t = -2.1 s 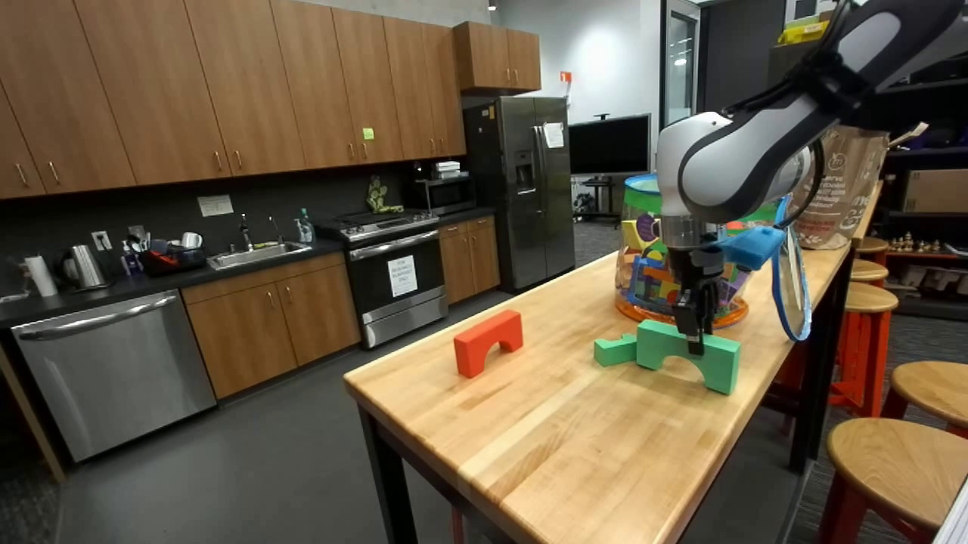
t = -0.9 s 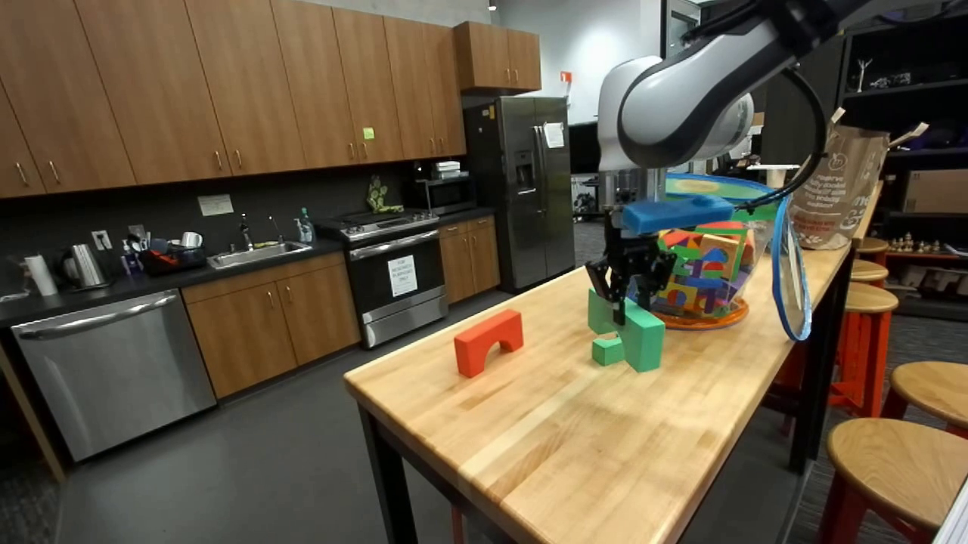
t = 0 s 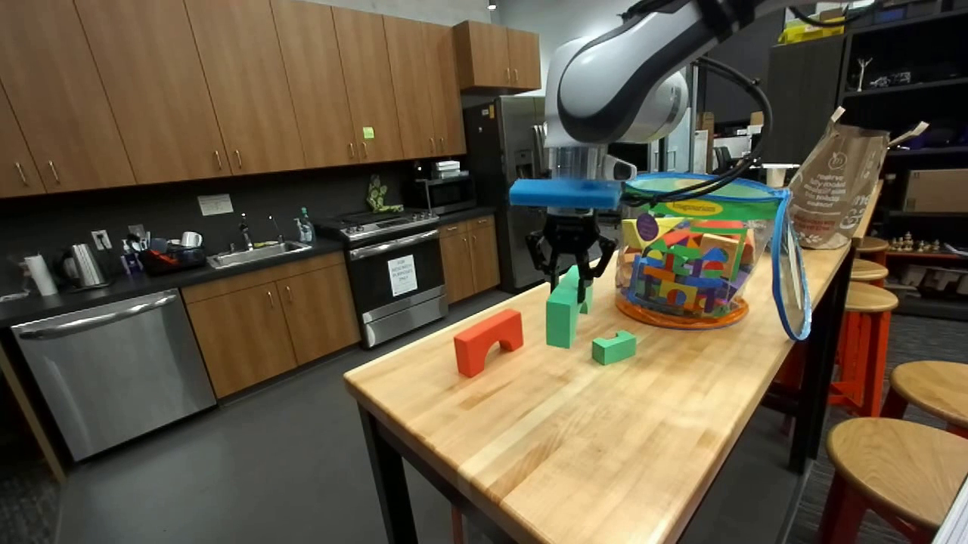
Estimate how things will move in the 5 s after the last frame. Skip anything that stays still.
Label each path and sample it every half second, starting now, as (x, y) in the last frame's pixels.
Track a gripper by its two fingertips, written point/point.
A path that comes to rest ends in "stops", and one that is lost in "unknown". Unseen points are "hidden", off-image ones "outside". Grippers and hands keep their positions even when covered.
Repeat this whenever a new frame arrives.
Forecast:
large green arch block: (569, 305) (539, 303) (510, 301) (495, 303) (492, 303) stops
gripper: (579, 304)/(556, 300) (535, 306)/(515, 301) (511, 299)/(494, 294) (497, 303)/(481, 297) (492, 300)/(477, 295) (491, 300)/(476, 295) (487, 302)/(472, 298) stops

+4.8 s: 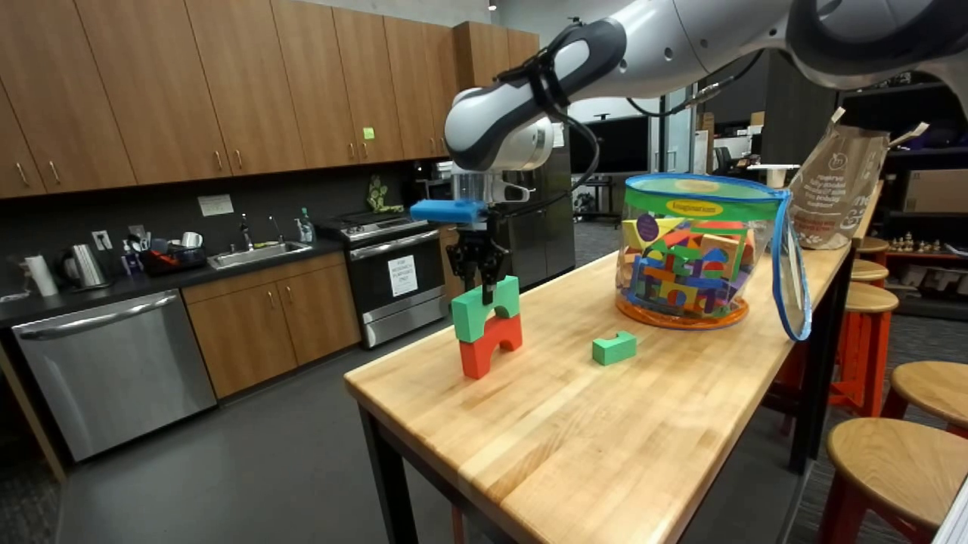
gripper: (487, 305)/(472, 301) (494, 304)/(466, 298) (496, 295)/(459, 287) (497, 281)/(458, 271) (522, 279)/(483, 268) (564, 288)/(524, 275) (606, 312)/(563, 299) (623, 336)/(587, 325) (610, 335)/(601, 332) (601, 340)/(601, 340) (600, 339)/(600, 339)

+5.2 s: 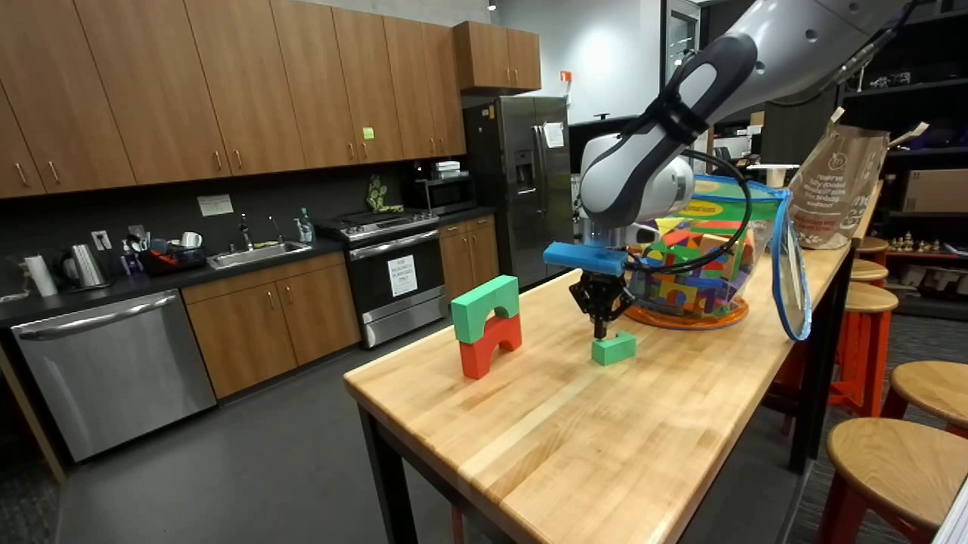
small green arch block: (614, 349) (610, 345) (607, 340) (603, 343) (603, 343) (603, 343) (603, 343) (603, 343) (603, 342) (599, 336) (584, 317)
gripper: (600, 339)/(600, 339) (595, 340)/(595, 340) (586, 339)/(586, 339) (582, 348)/(582, 348) (571, 331)/(565, 329) (589, 329)/(560, 321) (609, 329)/(567, 319) (622, 342)/(578, 334) (617, 352)/(594, 348) (609, 345)/(590, 341) (593, 327)/(574, 324)

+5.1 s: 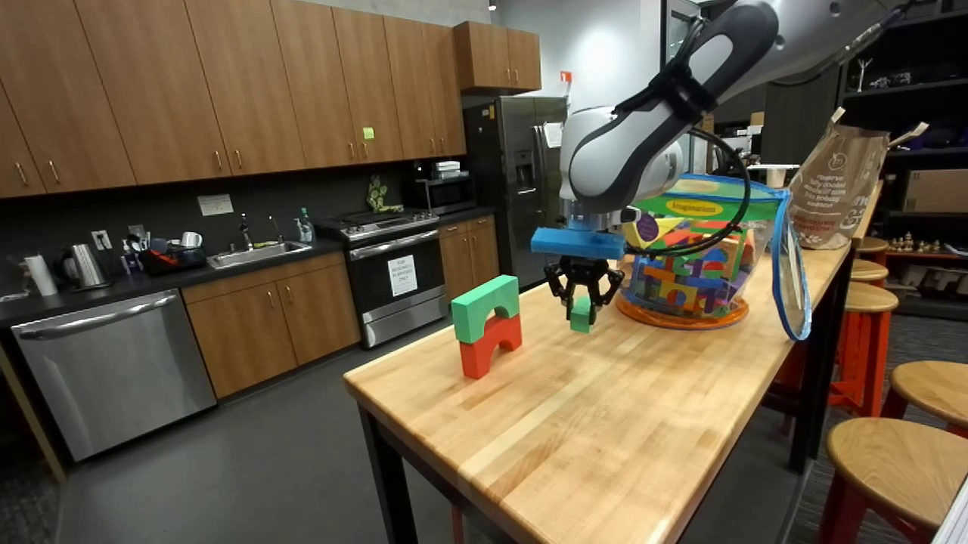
small green arch block: (582, 314) (571, 293) (558, 273) (533, 261) (509, 257) (491, 261) (479, 268) (478, 270) (480, 275) stops
gripper: (591, 324)/(572, 321) (581, 298)/(560, 295) (567, 282)/(547, 279) (543, 270)/(522, 268) (519, 263)/(498, 262) (498, 271)/(478, 270) (483, 274)/(463, 272) (480, 276)/(462, 274) (482, 281)/(464, 279) stops

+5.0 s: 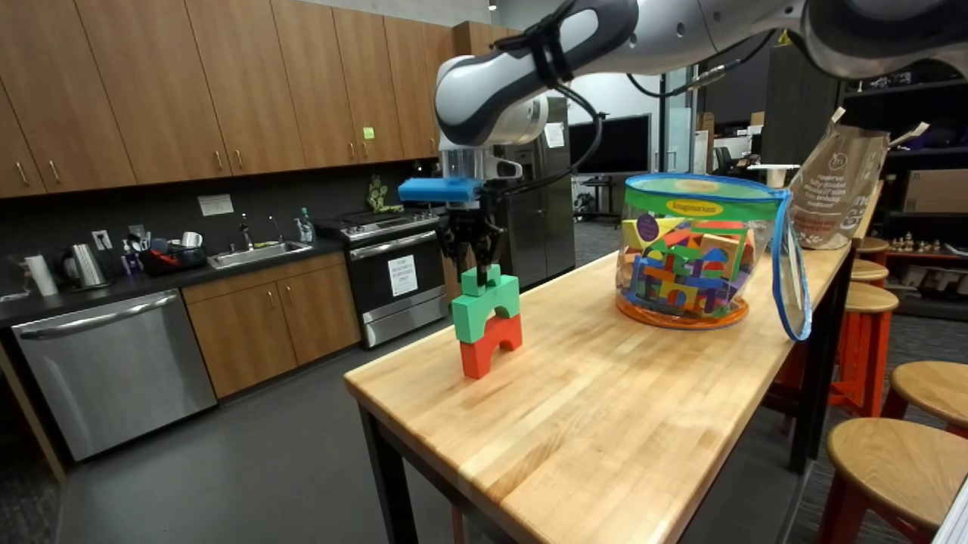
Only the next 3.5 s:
gripper: (482, 286)/(464, 283) (490, 280)/(454, 274) (489, 270)/(448, 264) (499, 260)/(451, 258) (521, 250)/(468, 255) (552, 244)/(500, 255) (594, 242)/(546, 257) (635, 246)/(591, 264)

